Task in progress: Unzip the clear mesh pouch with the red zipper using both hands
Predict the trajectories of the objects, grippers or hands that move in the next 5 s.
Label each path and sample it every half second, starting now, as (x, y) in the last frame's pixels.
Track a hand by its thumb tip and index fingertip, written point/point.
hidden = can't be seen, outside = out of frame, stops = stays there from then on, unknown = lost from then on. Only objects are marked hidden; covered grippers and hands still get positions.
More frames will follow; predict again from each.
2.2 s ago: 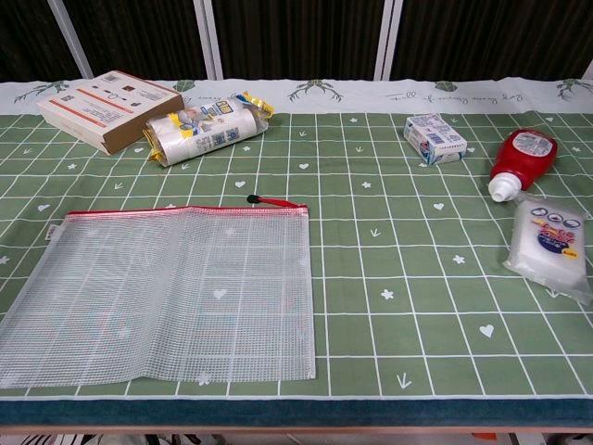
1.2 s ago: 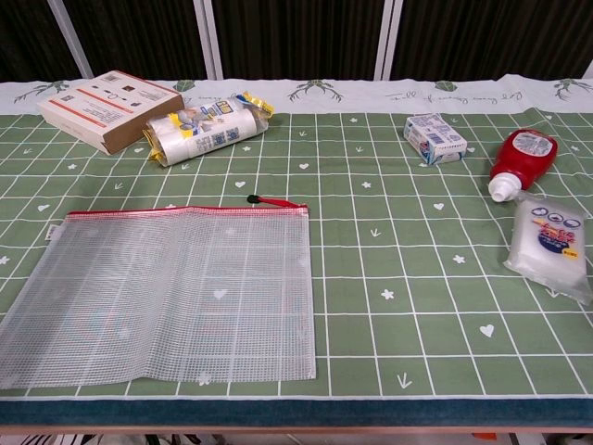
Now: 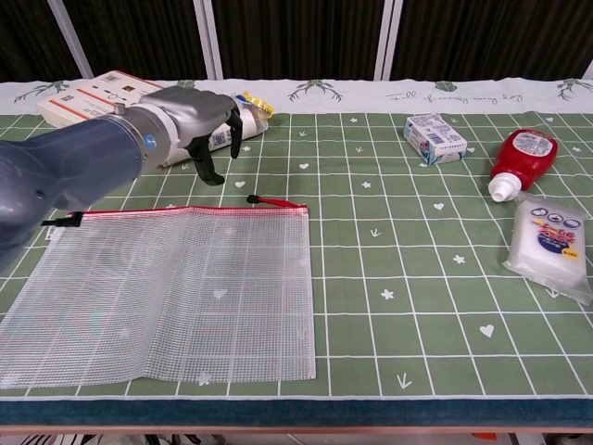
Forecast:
clear mesh pouch with red zipper: (171, 295) (171, 295) (171, 295) (171, 295) (171, 295) (173, 292) (200, 277) (254, 255) (290, 242) (312, 233) (321, 232)
left hand: (221, 181)/(234, 156) (244, 202)/(256, 182) (258, 208)/(268, 192) (264, 210)/(273, 196) (266, 209)/(275, 197) (278, 186)/(287, 176) (317, 134)/(326, 126) (362, 90)/(373, 80) (395, 62)/(407, 52) (414, 42)/(427, 32) (423, 37)/(435, 27)
right hand: outside outside outside outside outside outside outside outside (530, 128)/(520, 79) (440, 113)/(438, 94) (415, 106)/(421, 90)

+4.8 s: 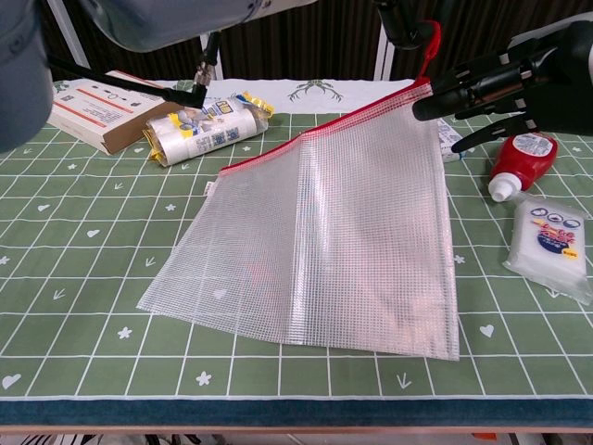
clear mesh pouch with red zipper: (321, 231) (322, 235) (323, 235) (321, 234) (316, 229) (322, 230) (342, 225) (380, 205) (399, 177) (377, 136) (361, 105)
left hand: (423, 36)/(435, 26) (423, 39)/(435, 29) (422, 36)/(435, 25) (426, 34)/(439, 24) (427, 35)/(442, 25) (407, 40)/(421, 29) (369, 58)/(383, 47) (346, 65)/(359, 53) (326, 61)/(340, 48) (282, 50)/(296, 37) (211, 37)/(223, 23)
right hand: (416, 111)/(422, 91) (413, 97)/(420, 89) (421, 96)/(425, 87) (419, 99)/(425, 89) (419, 99)/(425, 89) (424, 89)/(429, 80) (433, 65)/(439, 57) (447, 30)/(453, 25) (467, 1)/(473, 0) (488, 0)/(495, 0) (518, 0)/(525, 0)

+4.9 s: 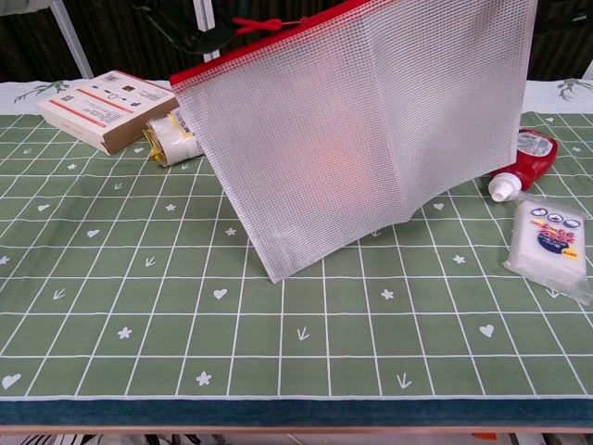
clear mesh pouch with red zipper: (359, 107) (365, 97) (367, 93) (377, 114) (394, 135) (403, 136) (404, 137) (400, 139) (410, 141) (404, 250) (393, 305)
left hand: (225, 38)/(237, 24) (154, 33)/(167, 19) (110, 33)/(123, 18) (104, 52)/(126, 16) (100, 72)/(124, 14) (48, 84)/(65, 21) outside (32, 44)/(42, 0) (55, 51)/(65, 0) (45, 42)/(53, 0) outside
right hand: (514, 0)/(521, 0) (534, 0)/(541, 0) (545, 0)/(551, 0) (549, 0)/(558, 0) (503, 14)/(529, 0) (521, 35)/(545, 0) (481, 47)/(518, 0) (429, 51)/(469, 7) (448, 61)/(459, 5) (428, 93)/(459, 18) (467, 104)/(497, 15)

